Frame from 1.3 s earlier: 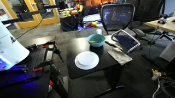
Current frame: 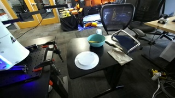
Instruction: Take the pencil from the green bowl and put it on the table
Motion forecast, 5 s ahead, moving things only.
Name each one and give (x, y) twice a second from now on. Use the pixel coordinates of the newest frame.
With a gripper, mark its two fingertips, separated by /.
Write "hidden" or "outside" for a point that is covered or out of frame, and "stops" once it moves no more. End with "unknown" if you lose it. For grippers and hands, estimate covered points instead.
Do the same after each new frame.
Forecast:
gripper: (82, 8)/(75, 6) (92, 17)/(83, 16) (97, 23)/(88, 21) (98, 25)/(90, 23) (96, 28)/(88, 25) (95, 32)/(88, 29) (95, 36)/(89, 33) (95, 39)/(89, 36) (95, 41)/(90, 38) (95, 42)/(90, 39) (94, 42)/(92, 41)

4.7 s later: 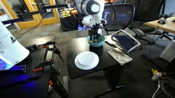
yellow pencil: (94, 42) (93, 41) (94, 37) (94, 32) (97, 36) (99, 38) (100, 40) (102, 46) (103, 50) (103, 53) (104, 56)
gripper: (94, 42)/(91, 40) (93, 42)/(93, 41) (95, 38)/(94, 38) (95, 32)/(94, 32) (98, 36)/(98, 36) (100, 39)/(99, 38) (102, 41)/(101, 40) (105, 46)/(104, 46) (103, 51)/(102, 51) (104, 54)/(101, 54) (110, 49)/(101, 48)

